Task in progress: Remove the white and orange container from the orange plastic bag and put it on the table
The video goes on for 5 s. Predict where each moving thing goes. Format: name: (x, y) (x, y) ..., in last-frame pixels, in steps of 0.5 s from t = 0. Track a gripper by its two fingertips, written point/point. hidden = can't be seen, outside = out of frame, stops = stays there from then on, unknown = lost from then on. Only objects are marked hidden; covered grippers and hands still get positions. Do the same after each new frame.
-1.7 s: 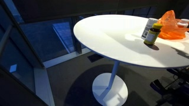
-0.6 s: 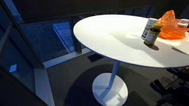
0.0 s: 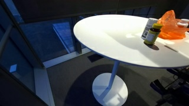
black robot gripper: outside outside (182, 6)/(188, 7) (181, 8)/(188, 9) (180, 12)/(188, 14) (180, 17)/(188, 18) (178, 20)/(188, 21) (176, 21)/(188, 23) (177, 22)/(188, 23) (179, 22)/(188, 22) (182, 19)/(187, 18)

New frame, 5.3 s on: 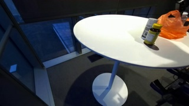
white and orange bottle: (181, 21) (173, 10) (163, 3) (154, 5) (147, 10) (145, 16) (144, 20) (141, 27) (138, 33) (136, 37) (136, 38)
black robot gripper: (182, 15)/(187, 14) (172, 6)/(178, 4) (164, 0)/(169, 0) (154, 0)/(160, 0) (148, 3)/(154, 2) (146, 9)/(151, 7) (145, 14)/(150, 12) (142, 21)/(147, 18) (139, 28)/(144, 25) (138, 32)/(142, 29) (137, 28)/(145, 23)

